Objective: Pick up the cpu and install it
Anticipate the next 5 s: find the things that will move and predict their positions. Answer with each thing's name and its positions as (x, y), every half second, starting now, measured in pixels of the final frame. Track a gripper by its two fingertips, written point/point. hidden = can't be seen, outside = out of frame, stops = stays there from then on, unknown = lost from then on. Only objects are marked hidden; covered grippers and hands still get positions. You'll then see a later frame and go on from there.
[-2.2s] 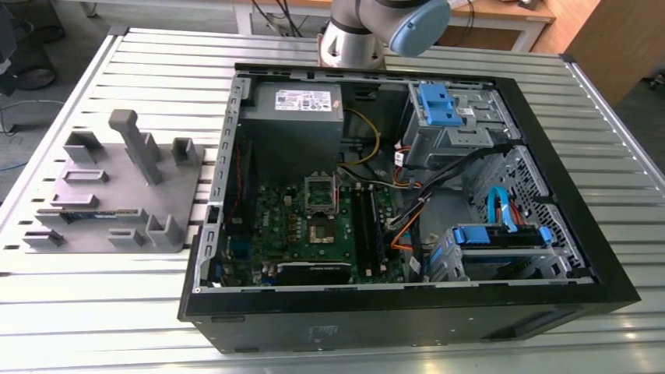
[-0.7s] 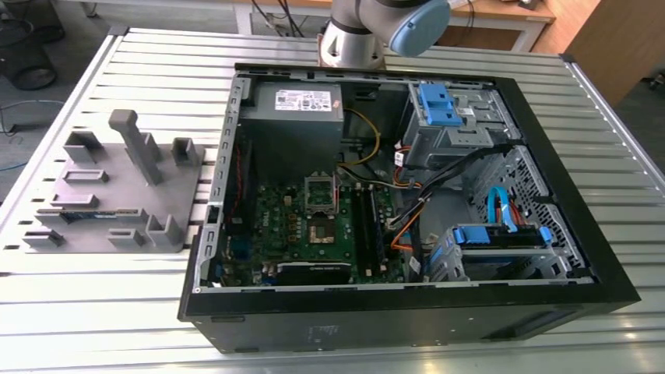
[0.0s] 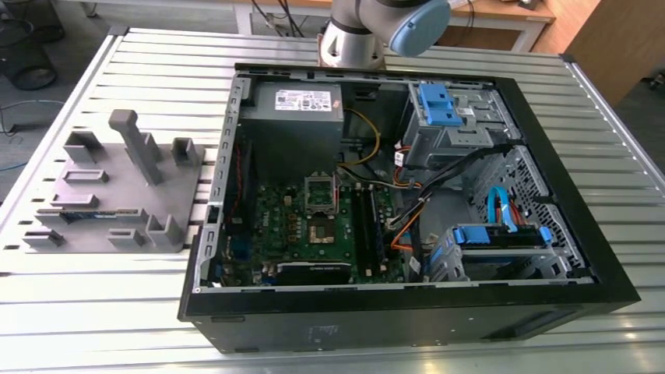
square silver CPU: hidden hidden hidden hidden hidden hidden (4, 70) (13, 70) (22, 71) (33, 71) (42, 71)
gripper: (2, 88)/outside (5, 88)/outside (10, 88)/outside (17, 88)/outside (23, 88)/outside (28, 88)/outside (33, 88)/outside (41, 88)/(5, 87) (51, 88)/(15, 87) (61, 88)/(25, 87) (72, 88)/(36, 88)

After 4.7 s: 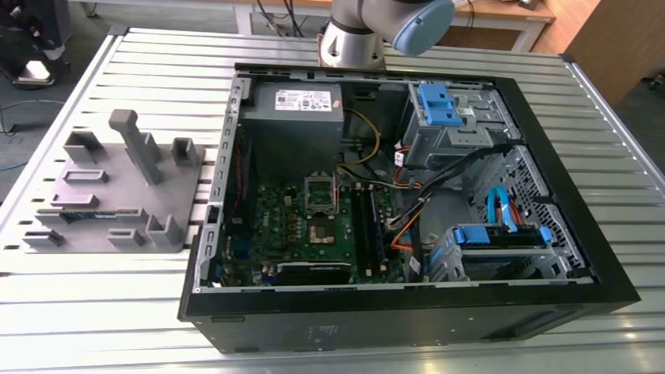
square silver CPU: (35, 71) (47, 72) (59, 72) (69, 72) (81, 73) (91, 73) (101, 73) (110, 74) (119, 74) (128, 74) (135, 75)
gripper: (65, 88)/(29, 87) (76, 88)/(40, 88) (86, 88)/(50, 88) (96, 88)/(61, 88) (107, 88)/(71, 88) (117, 88)/(82, 88) (127, 88)/(92, 88) (136, 88)/(101, 88) (145, 89)/(110, 88) (152, 89)/(117, 88) (158, 89)/(123, 88)

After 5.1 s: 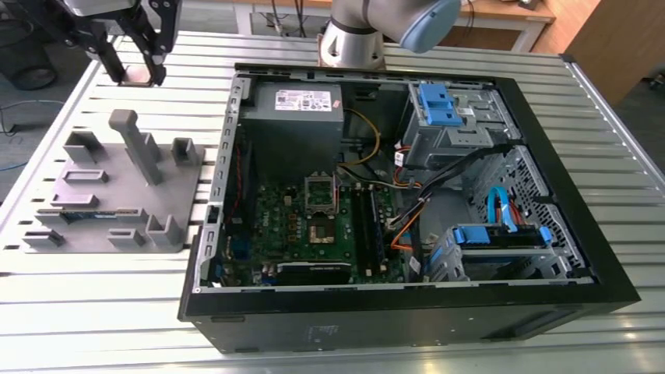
square silver CPU: (136, 75) (143, 75) (149, 75) (155, 76) (161, 76) (168, 76) (175, 77) (182, 77) (187, 77) (193, 77) (201, 77)
gripper: (159, 89)/(124, 88) (165, 89)/(130, 88) (172, 89)/(137, 88) (178, 89)/(143, 88) (184, 89)/(149, 88) (190, 89)/(155, 88) (196, 89)/(162, 88) (203, 89)/(169, 88) (209, 89)/(175, 88) (215, 89)/(181, 88) (222, 89)/(188, 88)

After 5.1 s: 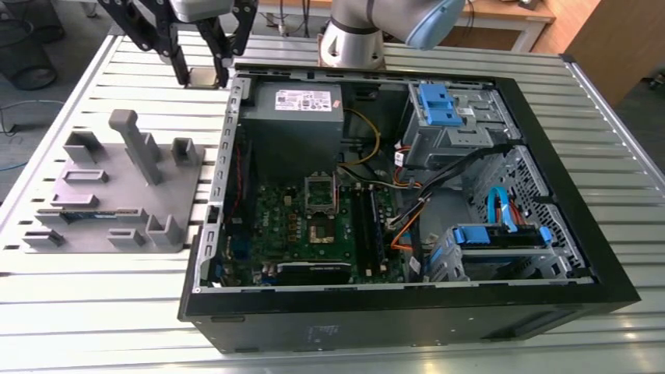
square silver CPU: (203, 77) (209, 78) (216, 78) (223, 78) (230, 79) (236, 79) (243, 79) (249, 79) (257, 79) (268, 79) (278, 80)
gripper: (223, 89)/(189, 88) (230, 89)/(196, 88) (236, 89)/(203, 89) (243, 89)/(209, 89) (249, 89)/(215, 89) (255, 89)/(222, 89) (261, 89)/(228, 89) (268, 89)/(235, 89) (276, 90)/(243, 89) (287, 90)/(254, 89) (298, 90)/(265, 89)

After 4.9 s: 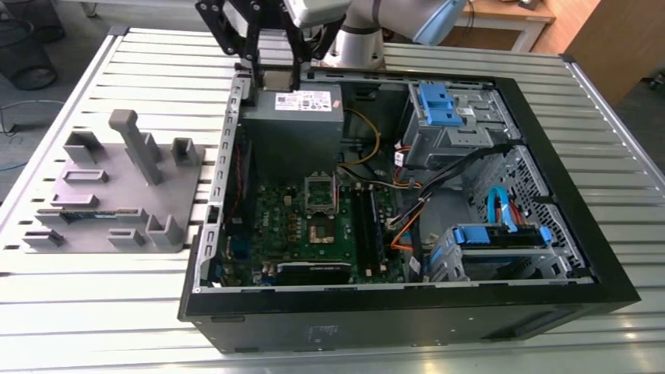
square silver CPU: (276, 80) (287, 81) (296, 81) (303, 82) (307, 82) (309, 83) (309, 84) (309, 86) (309, 88) stops
gripper: (296, 90)/(263, 89) (306, 90)/(273, 89) (314, 90)/(281, 89) (322, 90)/(290, 89) (326, 90)/(293, 89) (326, 90)/(294, 90) (326, 91)/(294, 91) (326, 93)/(294, 92) (326, 96)/(294, 95) (327, 99)/(293, 98) (327, 102)/(293, 102)

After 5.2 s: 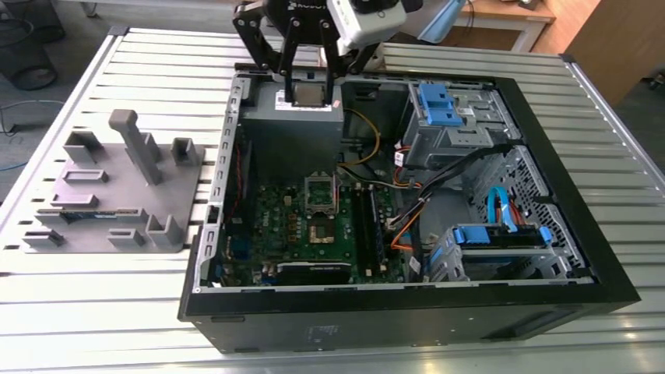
square silver CPU: (309, 95) (309, 98) (309, 102) (309, 105) (309, 107) (309, 109) (309, 111) (308, 115) (308, 121) (308, 127) (308, 133)
gripper: (327, 103)/(293, 103) (327, 107)/(293, 106) (328, 110)/(293, 110) (328, 114)/(293, 113) (328, 116)/(293, 116) (328, 117)/(293, 116) (328, 118)/(293, 118) (328, 124)/(294, 123) (327, 130)/(294, 129) (327, 136)/(294, 135) (327, 141)/(294, 141)

